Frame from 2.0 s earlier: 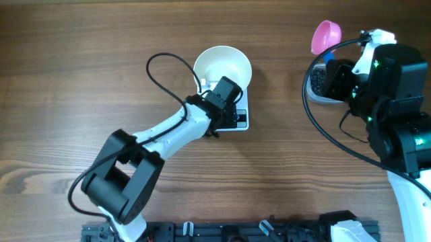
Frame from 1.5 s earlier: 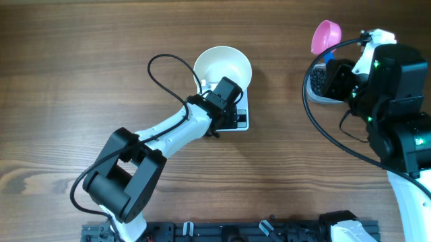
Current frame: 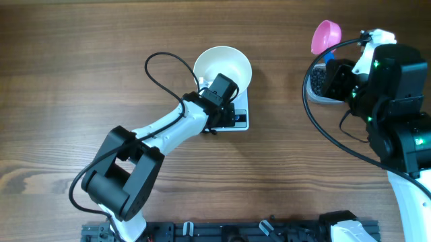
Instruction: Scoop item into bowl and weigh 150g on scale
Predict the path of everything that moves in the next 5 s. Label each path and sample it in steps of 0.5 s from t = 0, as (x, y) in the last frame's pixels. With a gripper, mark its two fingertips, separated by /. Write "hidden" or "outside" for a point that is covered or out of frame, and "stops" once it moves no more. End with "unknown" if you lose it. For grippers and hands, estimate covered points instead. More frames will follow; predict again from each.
robot's left gripper: (197, 117)/(227, 117) (199, 117)/(229, 118) (199, 117)/(229, 118) (198, 118)/(228, 118) (198, 118)/(228, 118) (197, 118)/(228, 118) (196, 117)/(226, 117) (196, 117)/(227, 116) (194, 119)/(225, 118) (195, 115)/(226, 114) (198, 109)/(231, 109)

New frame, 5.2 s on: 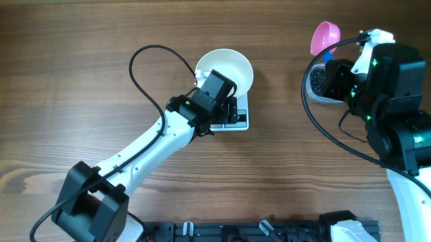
robot's left gripper: (198, 109)/(231, 108) (196, 105)/(228, 105) (195, 106)/(228, 106) (194, 106)/(227, 105) (189, 104)/(221, 102) (196, 92)/(230, 90) (194, 92)/(227, 89) (192, 96)/(225, 93) (194, 97)/(226, 94) (195, 97)/(227, 94) (176, 84)/(208, 74)

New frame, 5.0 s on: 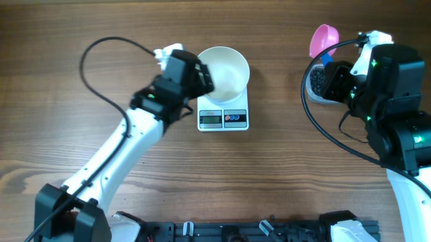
robot's left gripper: (176, 84)/(208, 74) (154, 92)/(181, 76) (159, 95)/(185, 81) (163, 95)/(189, 81) (166, 96)/(193, 84) (168, 96)/(195, 84) (168, 96)/(196, 84) (166, 104)/(196, 92) (192, 136)/(225, 132) (193, 136)/(224, 130) (191, 128)/(223, 124)

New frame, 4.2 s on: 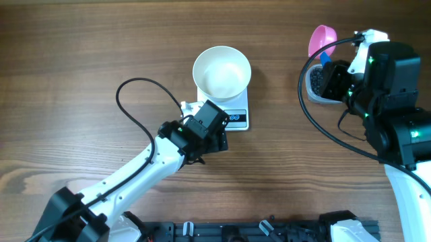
robot's left gripper: (187, 143)/(220, 138) (188, 135)/(220, 128) (191, 132)/(222, 129) (199, 120)/(232, 118) (198, 125)/(229, 121) (197, 124)/(227, 120) stops

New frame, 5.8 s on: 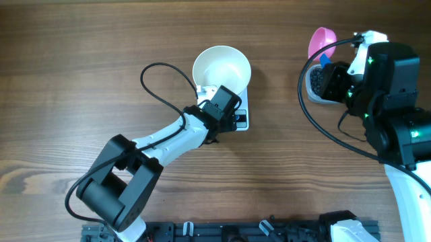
pink scoop with blue handle: (323, 47) (323, 48) (322, 43) (322, 39) (321, 33) (330, 25) (356, 14) (371, 9) (384, 7) (393, 5) (422, 21)
robot's left gripper: (197, 121)/(227, 118) (199, 117)/(231, 113) (171, 115)/(205, 107) (106, 124)/(134, 99) (107, 130)/(133, 106) stops
robot's right gripper: (327, 68)/(330, 68) (327, 69)/(330, 69) (327, 69)/(330, 69) (325, 56)/(328, 57) (323, 51)/(326, 52) (330, 47)/(332, 47) (351, 33)/(354, 33) (360, 34)/(362, 36) (364, 31)/(367, 32) (384, 29)/(387, 29) (392, 31)/(395, 31)

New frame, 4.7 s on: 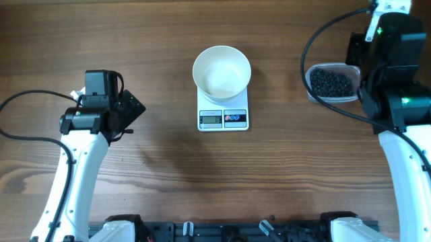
pink scoop with blue handle: hidden (422, 21) (393, 40) (380, 50) (366, 60) (355, 67) (352, 63) (352, 61) stops
robot's left gripper: (107, 130)/(133, 106) (107, 130)/(133, 106) (107, 130)/(133, 106) (112, 125)/(138, 101) (168, 123)/(198, 119) (168, 113)/(201, 115) (175, 120)/(206, 128) (175, 120)/(208, 131) stops
robot's right gripper: (374, 28)/(378, 28) (423, 45)/(426, 46) (397, 63)/(399, 63) (384, 83)/(386, 83) (378, 87)/(381, 87) (365, 81)/(368, 81) stops

